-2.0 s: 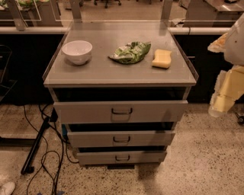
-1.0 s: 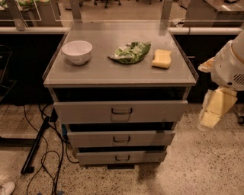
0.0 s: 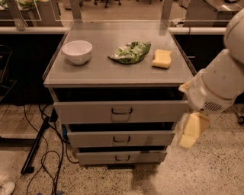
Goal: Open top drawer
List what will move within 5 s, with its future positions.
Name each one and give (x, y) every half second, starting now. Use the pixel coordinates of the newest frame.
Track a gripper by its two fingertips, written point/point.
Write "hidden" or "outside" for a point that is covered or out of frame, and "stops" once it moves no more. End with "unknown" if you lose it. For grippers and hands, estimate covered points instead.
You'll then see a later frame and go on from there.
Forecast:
robot gripper with yellow fingers: (180, 89)/(183, 148) (167, 97)/(168, 151) (159, 101)/(158, 148) (154, 102)/(153, 144) (153, 102)/(152, 139) (154, 100)/(152, 135) (154, 102)/(153, 136) (158, 104)/(158, 142) (163, 107)/(162, 149) (161, 103)/(160, 144) (159, 98)/(157, 135)

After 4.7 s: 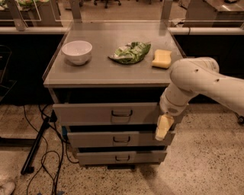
gray drawer with metal handle: (121, 108) (121, 108) (121, 108) (121, 109) (121, 113) (121, 115) (121, 115) (121, 115) (121, 116) (121, 118) (121, 121)
robot gripper with yellow fingers: (161, 99)/(159, 139) (158, 98)/(156, 133) (156, 101)/(155, 136) (156, 106)/(155, 142) (164, 108)/(162, 148) (177, 108)/(174, 154) (179, 108)/(176, 154) (169, 109)/(167, 154) (160, 113)/(161, 157) (158, 115)/(159, 160) (161, 118)/(162, 163)

